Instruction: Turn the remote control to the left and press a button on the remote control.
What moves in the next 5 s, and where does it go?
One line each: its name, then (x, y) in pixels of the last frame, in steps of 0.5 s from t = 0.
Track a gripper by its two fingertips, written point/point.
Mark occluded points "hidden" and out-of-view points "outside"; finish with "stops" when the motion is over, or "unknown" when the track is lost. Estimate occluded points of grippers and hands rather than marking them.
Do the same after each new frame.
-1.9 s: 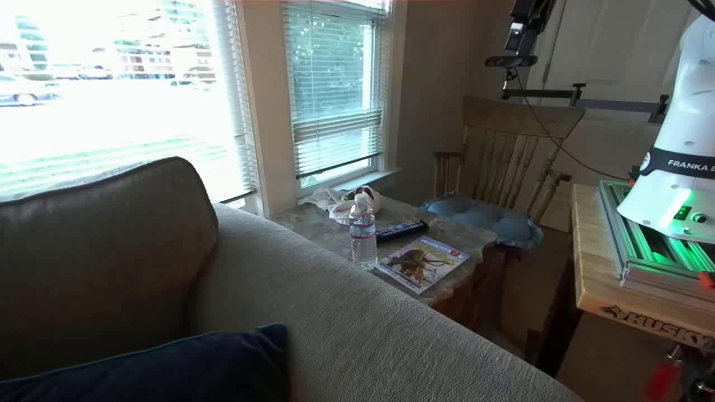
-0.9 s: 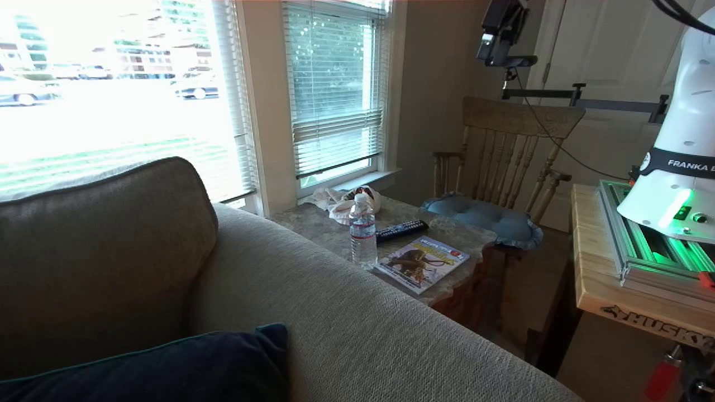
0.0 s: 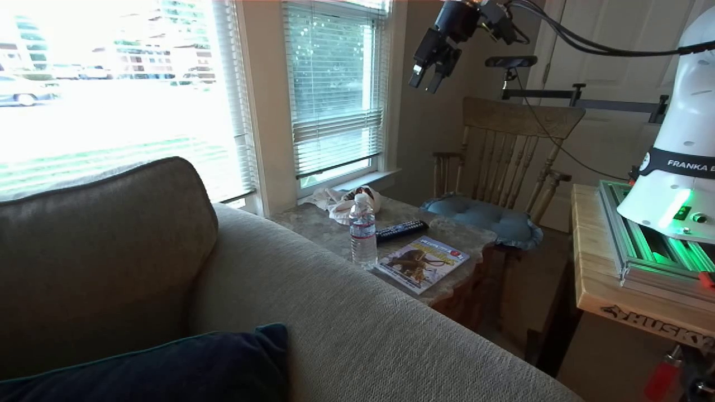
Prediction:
gripper: (428, 91)/(412, 86) (418, 93)/(407, 92) (398, 124)/(395, 131) (390, 145)/(390, 155) (387, 148)/(389, 158) (381, 162)/(394, 172) (382, 172)/(399, 184) (386, 181)/(402, 194) (396, 196)/(411, 208) (397, 203)/(412, 215) (397, 204)/(412, 216)

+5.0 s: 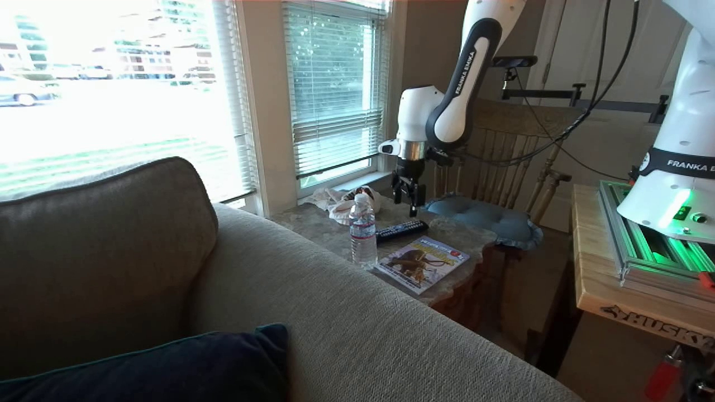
gripper: (397, 204)/(412, 216) (395, 213)/(409, 225) (392, 218)/(404, 230) (390, 220)/(402, 232) (388, 222)/(401, 233) (389, 225)/(402, 236) (391, 231)/(398, 238) (391, 229)/(396, 237) (396, 223)/(398, 231) (398, 218)/(395, 224) (399, 218)/(396, 224)

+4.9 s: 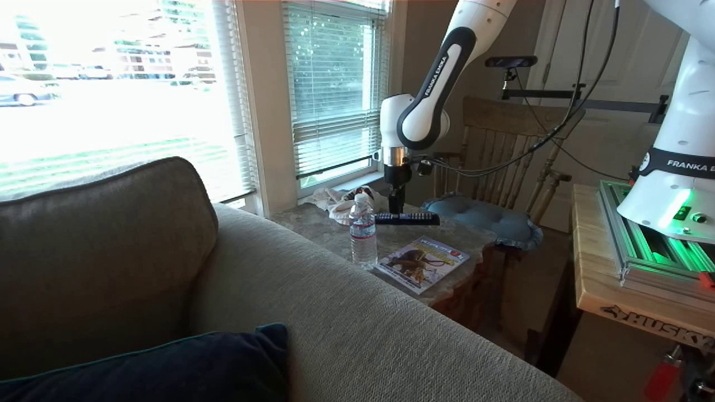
black remote control: (403, 219) (401, 221) (400, 228) (400, 234) stops
gripper: (399, 218)/(396, 224) (398, 218)/(392, 224) (400, 224)/(390, 230) (398, 229)/(386, 234) (401, 223)/(381, 231) (398, 217)/(380, 224) (395, 217)/(388, 220) (399, 223)/(399, 223) (401, 224)/(401, 225) (397, 226)/(397, 227) (395, 227)/(395, 227)

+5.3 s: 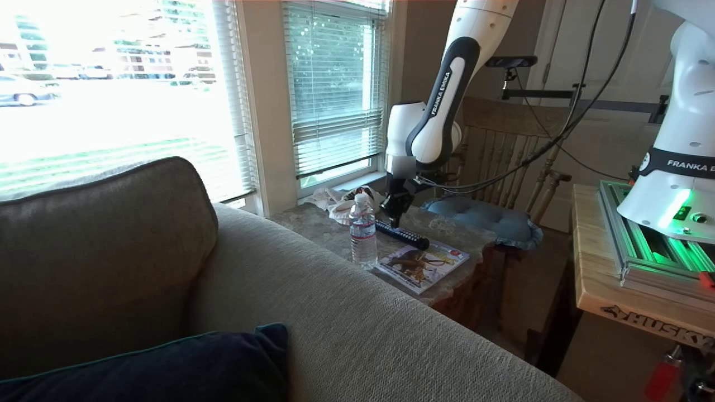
gripper: (394, 227)/(394, 227) (395, 225)/(395, 225) (397, 224)/(396, 225) (397, 226)/(397, 226) (398, 229)/(398, 229) (398, 229)/(398, 229) (398, 229)/(398, 229) (397, 220)/(396, 220) (401, 205)/(393, 207) (409, 192)/(391, 197) (415, 186)/(398, 192)

